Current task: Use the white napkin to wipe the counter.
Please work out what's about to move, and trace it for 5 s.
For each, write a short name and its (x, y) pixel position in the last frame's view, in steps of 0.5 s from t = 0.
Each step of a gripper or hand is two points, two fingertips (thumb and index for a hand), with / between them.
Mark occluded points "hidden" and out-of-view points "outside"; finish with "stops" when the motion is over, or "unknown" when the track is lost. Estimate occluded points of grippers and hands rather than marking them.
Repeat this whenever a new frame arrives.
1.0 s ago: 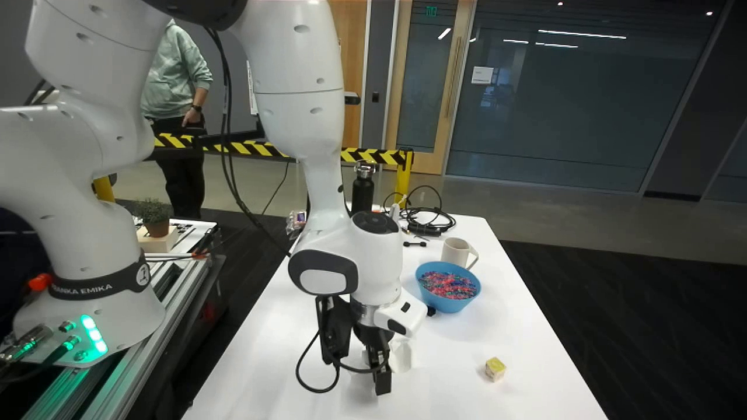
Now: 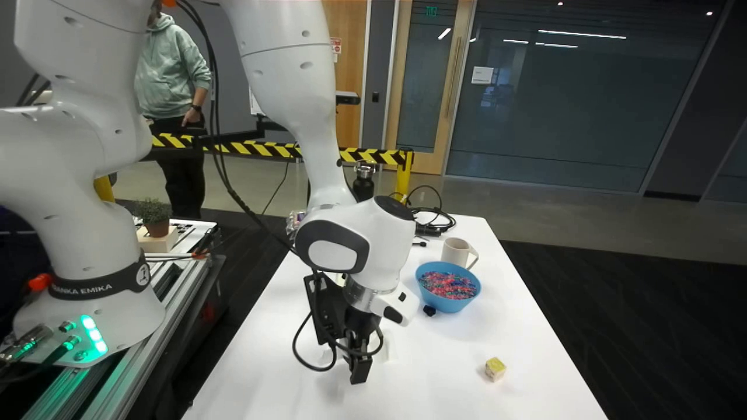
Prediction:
human hand: (182, 125)/(188, 128) (182, 125)/(188, 128) (182, 125)/(188, 128) (182, 125)/(188, 128) (182, 125)/(187, 128) (181, 125)/(186, 128) (178, 125)/(183, 128) (174, 125)/(178, 127) (156, 128)/(162, 131) outside outside
gripper: (345, 368)/(345, 368) (351, 354)/(351, 354) (361, 337)/(361, 337) (370, 337)/(367, 318) (372, 342)/(370, 307) stops

